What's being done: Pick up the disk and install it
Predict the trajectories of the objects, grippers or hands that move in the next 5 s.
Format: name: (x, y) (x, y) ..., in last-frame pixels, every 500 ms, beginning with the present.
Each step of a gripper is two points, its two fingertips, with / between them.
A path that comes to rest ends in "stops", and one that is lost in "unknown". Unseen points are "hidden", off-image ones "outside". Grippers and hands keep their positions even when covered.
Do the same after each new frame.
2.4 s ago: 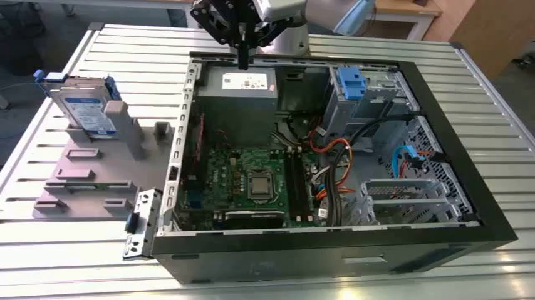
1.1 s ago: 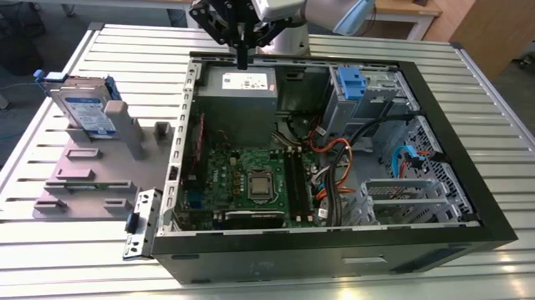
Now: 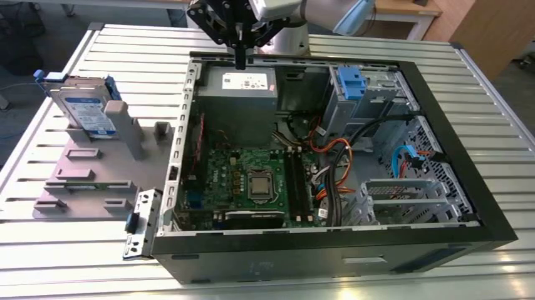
gripper: (246, 74)/(246, 74) (245, 74)/(245, 74) (244, 74)/(244, 74) (242, 74)/(242, 74) (240, 74)/(239, 74) (236, 74)/(235, 74) (234, 74)/(233, 74) (233, 74)/(233, 74) (231, 74)/(231, 74) stops

